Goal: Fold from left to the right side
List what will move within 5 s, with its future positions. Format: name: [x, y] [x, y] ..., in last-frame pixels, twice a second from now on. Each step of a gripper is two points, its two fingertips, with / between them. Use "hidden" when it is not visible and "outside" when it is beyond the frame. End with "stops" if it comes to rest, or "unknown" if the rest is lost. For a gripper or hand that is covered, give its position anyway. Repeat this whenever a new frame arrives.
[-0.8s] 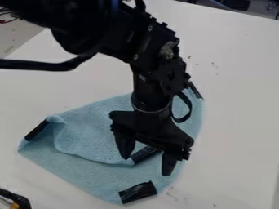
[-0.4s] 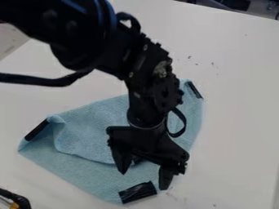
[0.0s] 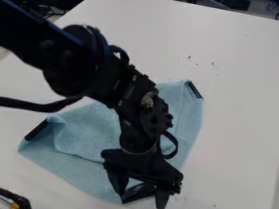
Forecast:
light blue cloth: [119, 141] [119, 141] [119, 141] [119, 142] [121, 142] [124, 129] [125, 124] [126, 120] stops
black robot gripper: [121, 195]/[160, 207] [128, 198]/[160, 206] [138, 191]/[155, 195] [143, 190]/[153, 192] [147, 181]/[154, 182] [142, 139]/[149, 140] [136, 125]/[148, 127] [129, 109]/[147, 114] [118, 90]/[142, 103] [115, 81]/[140, 95] [114, 79]/[139, 93]

